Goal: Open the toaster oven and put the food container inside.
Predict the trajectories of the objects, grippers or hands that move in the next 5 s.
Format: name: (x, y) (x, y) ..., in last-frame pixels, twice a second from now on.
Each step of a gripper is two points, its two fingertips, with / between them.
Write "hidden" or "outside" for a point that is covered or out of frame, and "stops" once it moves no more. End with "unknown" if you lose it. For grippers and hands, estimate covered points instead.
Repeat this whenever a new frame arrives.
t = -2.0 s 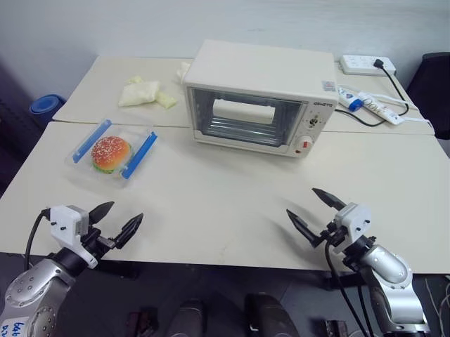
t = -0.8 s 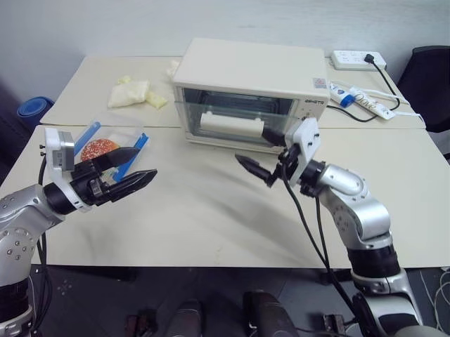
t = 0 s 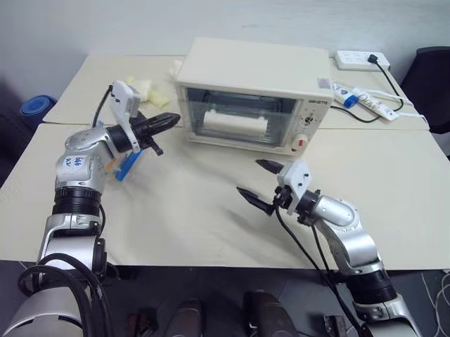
glass toaster oven door: (237, 123) (236, 118) (236, 118) (237, 121) (235, 135) (235, 138) (235, 156) (235, 169) (235, 171) (239, 172) (234, 171)
clear food container with blue clips: (105, 154) (103, 154) (103, 154) (104, 154) (105, 154) (104, 153) (109, 152) (112, 151) (112, 151) (118, 150) (111, 151)
sesame hamburger: (105, 156) (103, 157) (103, 157) (103, 156) (104, 156) (104, 156) (108, 154) (111, 153) (111, 153) (117, 151) (110, 154)
left gripper: (177, 114)/(181, 117) (186, 144)/(189, 146) (168, 145)/(175, 152) (155, 142)/(163, 150) (148, 118)/(152, 121) (180, 107)/(183, 109) (194, 135)/(197, 137) (200, 165)/(204, 167) (132, 170)/(145, 168) (30, 181)/(58, 168) (78, 167)/(85, 168)
right gripper: (236, 187)/(255, 161) (263, 197)/(285, 175) (250, 160)/(272, 138) (237, 145)/(262, 123) (233, 173)/(257, 146) (237, 180)/(260, 152) (261, 202)/(280, 172) (289, 192)/(311, 163) (277, 194)/(294, 159) (259, 199)/(271, 159) (259, 197)/(273, 159)

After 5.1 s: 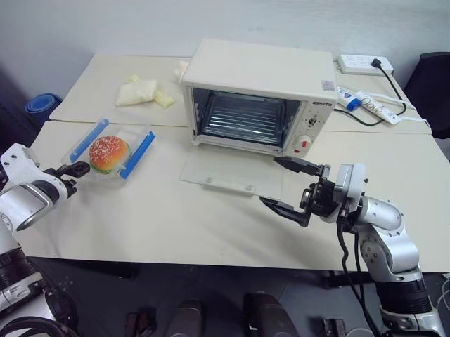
clear food container with blue clips: (110, 152) (116, 147) (147, 150) (189, 148) (231, 146) (233, 150) (237, 148) (243, 132) (240, 117) stops
sesame hamburger: (109, 154) (111, 156) (138, 155) (178, 150) (217, 145) (221, 148) (225, 146) (231, 134) (229, 112) stops
left gripper: (87, 164)/(90, 168) (84, 161)/(87, 164) (112, 151)/(114, 155) (155, 139)/(156, 144) (197, 126)/(197, 132) (188, 150)/(189, 154) (181, 168)/(184, 171) (204, 152)/(207, 154) (205, 129)/(208, 131) (195, 141)/(199, 154) (182, 156)/(188, 184)
right gripper: (259, 197)/(274, 159) (259, 195)/(275, 158) (268, 198)/(286, 164) (278, 202)/(300, 171) (288, 206)/(314, 178) (272, 203)/(287, 188) (257, 195)/(259, 191) (255, 165)/(257, 162) (254, 132)/(256, 129) (259, 151)/(261, 148) (266, 174)/(268, 171)

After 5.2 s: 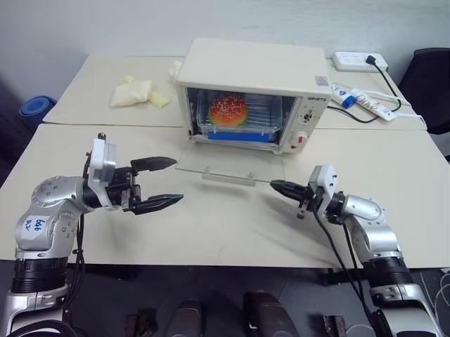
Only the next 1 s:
glass toaster oven door: (231, 163) (235, 137) (238, 117)
left gripper: (177, 162)/(184, 196) (157, 164)/(168, 196) (135, 191)/(147, 222)
right gripper: (269, 184)/(271, 180) (275, 179)/(280, 165) (283, 207)/(291, 174)

